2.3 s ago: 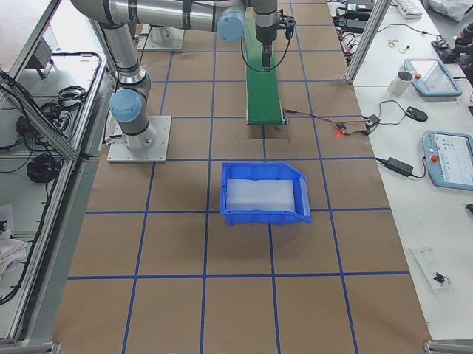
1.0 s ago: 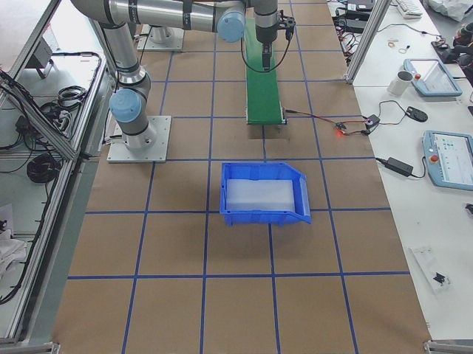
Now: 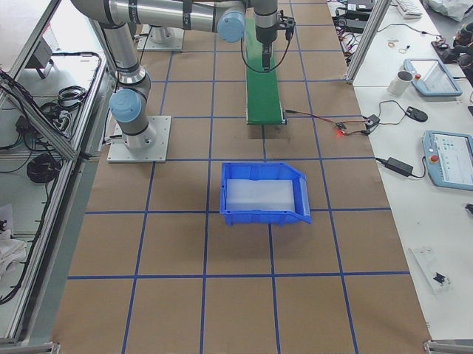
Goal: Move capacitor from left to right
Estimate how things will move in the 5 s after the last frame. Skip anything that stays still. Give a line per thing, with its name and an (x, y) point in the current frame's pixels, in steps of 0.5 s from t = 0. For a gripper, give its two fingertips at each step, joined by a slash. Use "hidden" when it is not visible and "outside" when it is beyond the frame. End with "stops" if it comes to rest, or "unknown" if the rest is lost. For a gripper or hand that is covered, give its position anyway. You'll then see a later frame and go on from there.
robot's left gripper: outside outside outside outside outside outside outside (254, 4)/(255, 8) (253, 15)/(254, 19) (257, 20)/(258, 24) (259, 23)/(259, 28)

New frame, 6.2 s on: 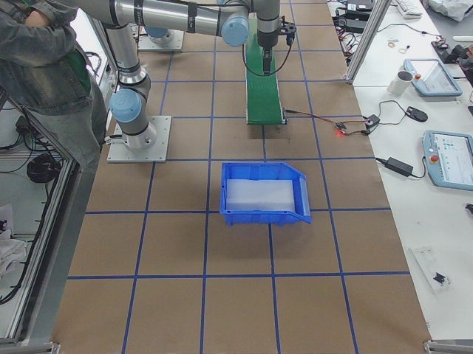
robot's left gripper: (257, 10)/(258, 20) outside/(262, 5) outside outside outside outside outside outside outside stops
robot's right gripper: (268, 61)/(267, 76) (265, 61)/(265, 77) (265, 63)/(265, 79) (266, 62)/(266, 78) (267, 67)/(268, 82) (267, 72)/(268, 87) (266, 72)/(267, 87) (265, 72)/(267, 87) (265, 72)/(266, 86) (268, 76)/(269, 90) (268, 82)/(268, 88)

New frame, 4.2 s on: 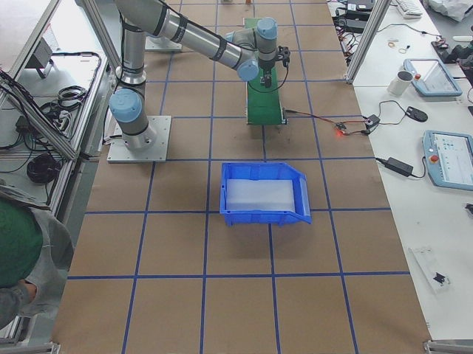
small dark cylindrical capacitor: (265, 82) (264, 82) (264, 81) (269, 87) (269, 125) (264, 161) (258, 195) (260, 200) (264, 198) stops
robot's right gripper: (266, 73)/(267, 88) (268, 79)/(269, 90) (267, 80)/(267, 86) (272, 84)/(272, 89) (275, 123)/(276, 129) (262, 180)/(263, 188) (259, 200)/(260, 208) (269, 192)/(270, 200) (273, 179)/(276, 199) (275, 144)/(279, 165) (271, 86)/(272, 106)

